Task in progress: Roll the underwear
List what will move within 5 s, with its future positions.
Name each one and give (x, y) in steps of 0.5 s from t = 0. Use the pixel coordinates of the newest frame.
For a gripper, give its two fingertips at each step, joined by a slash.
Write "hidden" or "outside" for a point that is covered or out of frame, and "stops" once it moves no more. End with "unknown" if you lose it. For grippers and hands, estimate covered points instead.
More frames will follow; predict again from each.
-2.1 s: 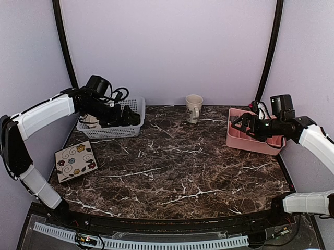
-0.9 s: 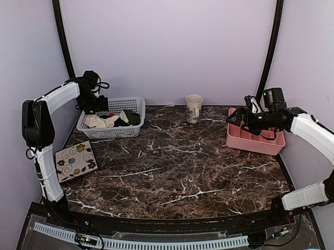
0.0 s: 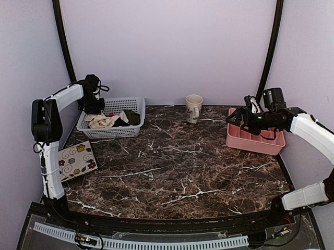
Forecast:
cream boxer underwear: (103, 120) (110, 100) (128, 100) (141, 115) (175, 143) (201, 172) (201, 172) (200, 173) (192, 176) stops
robot's left gripper: (100, 113)/(100, 113) (100, 77)/(101, 77) (118, 71)/(118, 71) (121, 81)/(121, 80) (192, 139)/(208, 146) (157, 143)/(169, 145) (157, 172)/(165, 172) (167, 180)/(169, 180) (154, 183)/(154, 183) (152, 182)/(152, 182) (141, 180)/(149, 179)
robot's right gripper: (226, 120)/(240, 127) (226, 119)/(240, 127) (227, 117)/(240, 124) (227, 120)/(240, 127) (231, 122)/(244, 130) (228, 129)/(240, 135) (217, 142)/(228, 143) (217, 144)/(226, 141) (197, 157)/(205, 150) (189, 166)/(192, 158) (186, 157)/(187, 156)

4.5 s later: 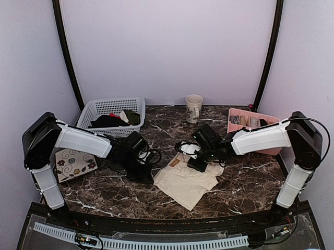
cream boxer underwear: (189, 177) (190, 175) (191, 174) (189, 167) (186, 163) (185, 164) (185, 150) (180, 124) (172, 154) (168, 173) (168, 173)
robot's left gripper: (152, 182)/(152, 182) (140, 181)/(148, 179) (152, 183)/(159, 180) (152, 174)/(152, 174) (147, 167)/(147, 166) (145, 169)/(152, 167) (149, 151)/(150, 151) (138, 117)/(138, 117) (134, 131)/(134, 132) (128, 147)/(138, 148) (142, 175)/(149, 177)
robot's right gripper: (188, 166)/(192, 158) (186, 156)/(186, 155) (193, 142)/(194, 142) (197, 136)/(197, 136) (197, 131)/(198, 130) (195, 133)/(196, 133) (199, 121)/(199, 121) (215, 88)/(215, 88) (214, 120)/(216, 119) (209, 143)/(218, 143) (180, 173)/(186, 170)

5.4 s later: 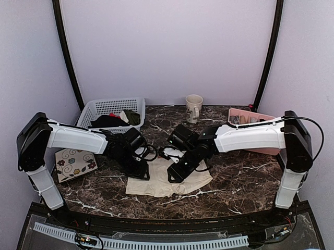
cream boxer underwear: (168, 173) (168, 173) (168, 173) (168, 173) (169, 173) (169, 174) (169, 174) (169, 174) (169, 175) (170, 161) (174, 125)
robot's left gripper: (141, 178)/(149, 179) (142, 179)/(149, 180) (142, 178)/(149, 179) (142, 178)/(149, 179) (141, 178)/(148, 179) (142, 178)/(150, 179) (132, 155)/(142, 155) (127, 157)/(135, 157) (135, 157)/(141, 157) (143, 152)/(144, 152) (132, 79)/(133, 79)
robot's right gripper: (170, 181)/(177, 175) (182, 179)/(184, 177) (186, 178)/(189, 173) (179, 183)/(182, 178) (190, 175)/(191, 175) (200, 184)/(204, 180) (201, 153)/(209, 151) (198, 149)/(206, 148) (195, 152)/(201, 151) (196, 145)/(197, 145) (212, 70)/(212, 70)

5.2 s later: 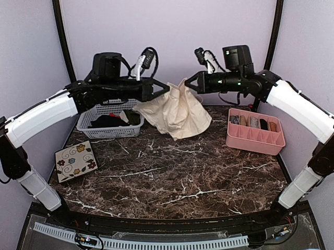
cream boxer underwear: (175, 111) (175, 117) (177, 130) (179, 143) (181, 133) (174, 139) (169, 163) (170, 176) stops
robot's left gripper: (166, 88)/(166, 88) (147, 91)/(148, 91) (155, 102)/(156, 102) (145, 89)/(145, 89) (143, 114)/(144, 114) (141, 110)/(142, 110) (135, 123)/(138, 123) (129, 141)/(139, 143) (152, 185)/(156, 189) (167, 195)/(169, 202) (168, 193)/(171, 201)
robot's right gripper: (188, 83)/(188, 83) (199, 84)/(200, 84) (200, 91)/(200, 91) (211, 85)/(211, 86) (213, 107)/(213, 107) (212, 106)/(212, 106) (212, 131)/(218, 131) (203, 143)/(212, 143) (189, 179)/(193, 177) (180, 177)/(184, 177) (164, 176)/(167, 176)

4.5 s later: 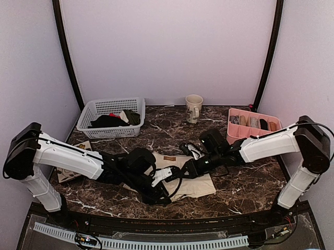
robot's left gripper: (168, 194)/(170, 202) (169, 194)/(171, 202) (167, 197)/(169, 204) (170, 199)/(171, 204) (170, 197)/(170, 197) (168, 196)/(168, 196) (158, 201)/(166, 204) (148, 178)/(157, 180) (139, 185)/(145, 186) (141, 173)/(149, 177) (141, 144)/(159, 153)
robot's right gripper: (178, 176)/(181, 175) (164, 178)/(167, 178) (165, 180)/(167, 180) (165, 180)/(167, 180) (166, 179)/(167, 179) (168, 178)/(169, 178) (169, 177)/(171, 176) (170, 160)/(174, 159) (198, 190)/(201, 189) (206, 192)/(210, 191) (206, 146)/(214, 145)

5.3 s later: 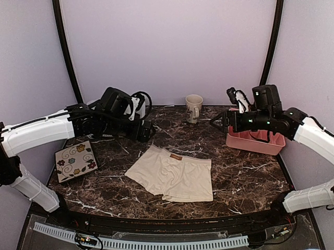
cream boxer underwear: (173, 176) (173, 176) (173, 176) (172, 176) (178, 171) (177, 171) (173, 177) (173, 177) (173, 177) (176, 167) (177, 161)
robot's left gripper: (134, 127)/(155, 132) (129, 161)/(145, 164) (136, 177)/(145, 180) (143, 173)/(151, 175) (160, 151)/(170, 156) (153, 145)/(165, 150) (138, 148)/(151, 151) (143, 150)/(152, 152) (141, 168)/(150, 170) (158, 180)/(166, 184) (158, 189)/(166, 192)
robot's right gripper: (211, 122)/(226, 121) (198, 145)/(208, 142) (198, 175)/(204, 172) (197, 187)/(199, 186) (182, 206)/(185, 203) (185, 183)/(188, 182) (165, 208)/(167, 206) (175, 160)/(178, 159) (167, 159)/(170, 158) (179, 145)/(182, 145) (181, 140)/(186, 140)

